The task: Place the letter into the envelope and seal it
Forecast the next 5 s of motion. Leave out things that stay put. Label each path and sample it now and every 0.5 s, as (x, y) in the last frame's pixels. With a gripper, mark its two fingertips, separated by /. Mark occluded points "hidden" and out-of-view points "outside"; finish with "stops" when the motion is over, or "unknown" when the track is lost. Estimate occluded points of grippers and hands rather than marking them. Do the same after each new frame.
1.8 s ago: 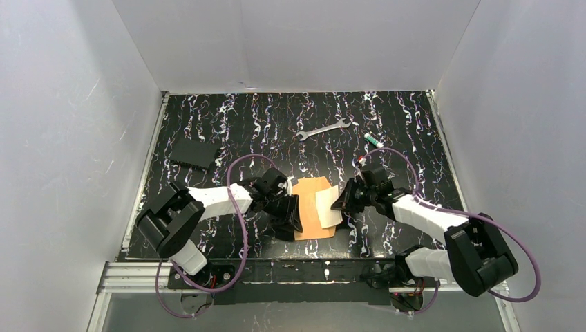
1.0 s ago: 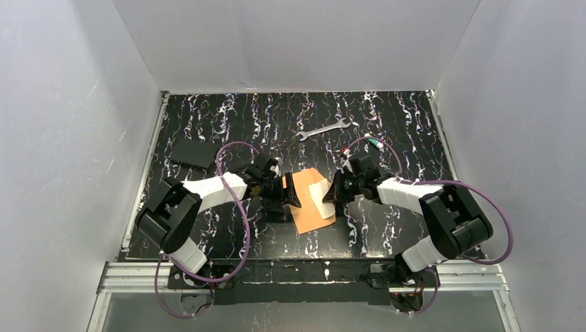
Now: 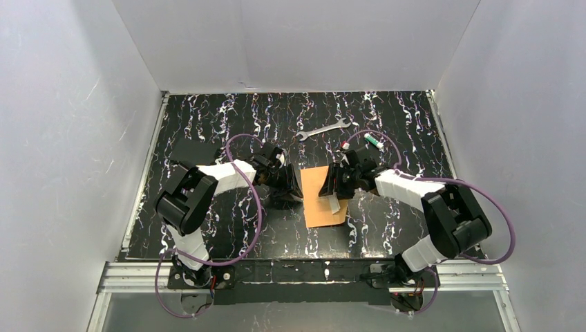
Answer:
orange envelope: (324, 196) (320, 192) (316, 190) (318, 191) (318, 192) (317, 192) (316, 190) stops
cream folded letter: (328, 196) (324, 192) (320, 190) (321, 191) (320, 192) (319, 193) (316, 191) stops
robot's left gripper: (292, 199)/(301, 196) (299, 197)/(300, 196) (301, 198)/(302, 198) (301, 200)/(301, 200) (299, 200)/(304, 198) (287, 199)/(297, 195) (297, 202)/(299, 201) (297, 203)/(300, 202) (296, 202)/(300, 201) (263, 178)/(288, 174) (232, 161)/(258, 155)
robot's right gripper: (319, 193)/(330, 196) (322, 186)/(332, 188) (316, 186)/(324, 188) (324, 189)/(330, 191) (330, 195)/(330, 195) (329, 194)/(329, 194) (324, 190)/(324, 190) (321, 189)/(321, 189) (318, 176)/(329, 179) (353, 154)/(369, 158) (371, 147)/(385, 146)

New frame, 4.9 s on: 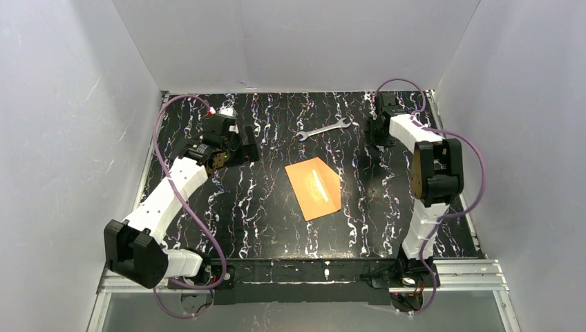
green and white glue stick: (374, 140) (371, 142) (368, 143) (344, 148) (305, 154) (295, 159) (294, 164) (291, 143) (294, 131) (291, 125) (289, 122)
small white glue cap: (380, 146) (375, 148) (370, 150) (347, 154) (311, 160) (302, 164) (301, 168) (299, 145) (304, 135) (301, 128) (299, 123)
robot's left gripper: (232, 161)/(259, 155) (238, 160)/(264, 155) (239, 157)/(265, 152) (269, 150)/(287, 143) (278, 152)/(289, 142) (283, 154)/(288, 147) (289, 159)/(290, 157) (288, 139)/(290, 135) (289, 128)/(289, 124) (287, 123)/(288, 120) (286, 120)/(287, 113)
robot's right gripper: (369, 147)/(384, 146) (366, 141)/(379, 139) (370, 142)/(374, 141) (310, 129)/(314, 126) (290, 149)/(292, 146) (288, 159)/(290, 155) (287, 164)/(288, 160) (295, 149)/(307, 142) (298, 123)/(302, 126) (296, 121)/(300, 124) (298, 121)/(299, 122)

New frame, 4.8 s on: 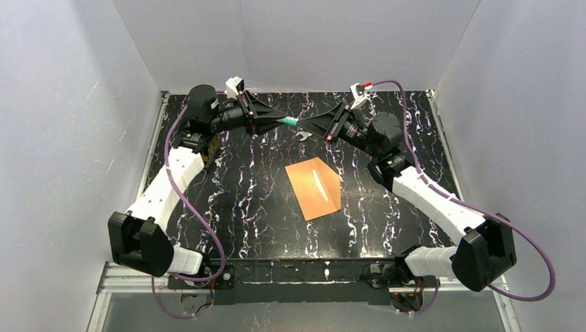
green and white glue stick: (289, 121) (287, 124) (285, 126) (281, 123) (272, 118) (274, 133) (274, 139) (273, 143) (273, 144) (277, 149) (284, 159)
small white glue cap: (299, 123) hidden hidden hidden hidden hidden (371, 188) stops
robot's left gripper: (286, 118)/(286, 115) (286, 126)/(287, 114) (287, 126)/(288, 123) (287, 125)/(288, 121) (272, 116)/(272, 112) (275, 136)/(276, 132) (274, 142)/(275, 138) (274, 143)/(275, 139) (274, 144)/(275, 140) (273, 145)/(274, 142) (289, 162)/(292, 160)
robot's right gripper: (298, 121)/(299, 122) (292, 125)/(293, 126) (288, 124)/(289, 125) (297, 124)/(297, 124) (327, 116)/(329, 117) (363, 184)/(367, 184) (363, 187)/(371, 187) (358, 181)/(373, 182) (360, 186)/(371, 186) (355, 184)/(373, 185) (353, 183)/(372, 186)

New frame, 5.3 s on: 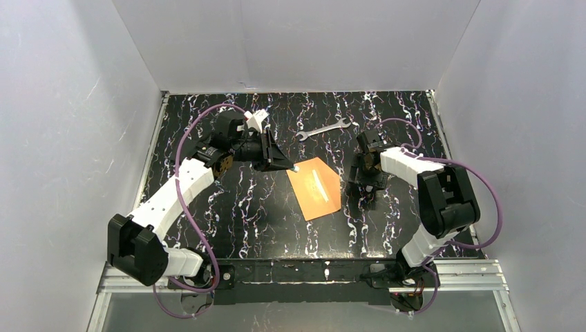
green and white glue stick: (289, 166) (290, 166) (295, 165) (297, 162) (296, 157) (293, 146) (290, 136) (286, 152) (286, 146) stops
robot's left gripper: (290, 166)/(293, 165) (288, 168)/(291, 167) (295, 163)/(297, 160) (300, 162)/(302, 158) (300, 160)/(303, 156) (298, 146)/(301, 142) (293, 133)/(296, 131) (293, 156)/(295, 159) (291, 149)/(293, 154) stops
robot's right gripper: (353, 185)/(373, 189) (358, 168)/(379, 172) (319, 161)/(333, 155) (297, 166)/(305, 154) (297, 161)/(299, 158) (293, 148)/(296, 146) (286, 138)/(293, 141) (291, 121)/(303, 122) (291, 137)/(305, 143) (285, 141)/(295, 145) (282, 142)/(286, 143)

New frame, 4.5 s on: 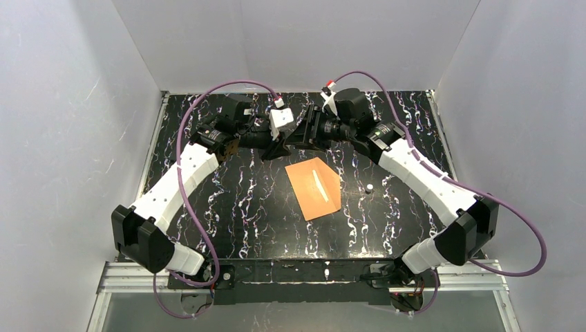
green and white glue stick: (287, 147) (288, 148) (289, 148) (292, 151) (294, 156) (297, 161) (298, 161) (296, 154) (294, 154) (287, 147) hidden
robot's left gripper: (290, 148)/(292, 152) (288, 148)/(290, 153) (291, 148)/(294, 154) (291, 152)/(295, 159) (294, 157)/(295, 161) (300, 167)/(300, 170) (301, 167)/(301, 170) (298, 162)/(298, 165) (298, 163)/(298, 165) (288, 147)/(290, 152) (281, 142)/(283, 147)
robot's right gripper: (285, 141)/(294, 145) (283, 142)/(286, 143) (289, 142)/(290, 142) (295, 145)/(296, 145) (288, 148)/(301, 150) (294, 151)/(299, 146) (294, 156)/(297, 151) (297, 159)/(299, 155) (296, 153)/(296, 152) (293, 143)/(294, 143) (286, 127)/(292, 145)

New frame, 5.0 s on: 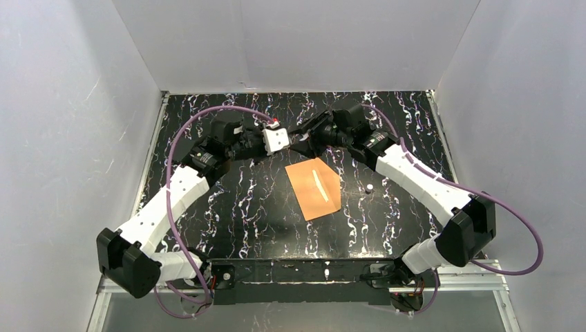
green and white glue stick: hidden (297, 156) (299, 159) (298, 156) (293, 143) (292, 136) (299, 140) (302, 142) (301, 140) (301, 136) (300, 134)
robot's left gripper: (281, 141)/(282, 146) (295, 161)/(297, 164) (301, 165)/(301, 167) (300, 165)/(300, 167) (297, 146)/(298, 150) (286, 128)/(288, 133) (299, 144)/(300, 147) (305, 148)/(305, 150) (304, 143)/(305, 146) (296, 134)/(299, 139) (295, 138)/(296, 139)
robot's right gripper: (286, 131)/(291, 145) (292, 125)/(306, 131) (302, 158)/(306, 152) (301, 155)/(303, 152) (302, 136)/(302, 136) (297, 127)/(297, 127) (297, 118)/(308, 126) (300, 135)/(305, 132) (300, 132)/(303, 132) (302, 125)/(304, 125) (302, 124)/(304, 125)

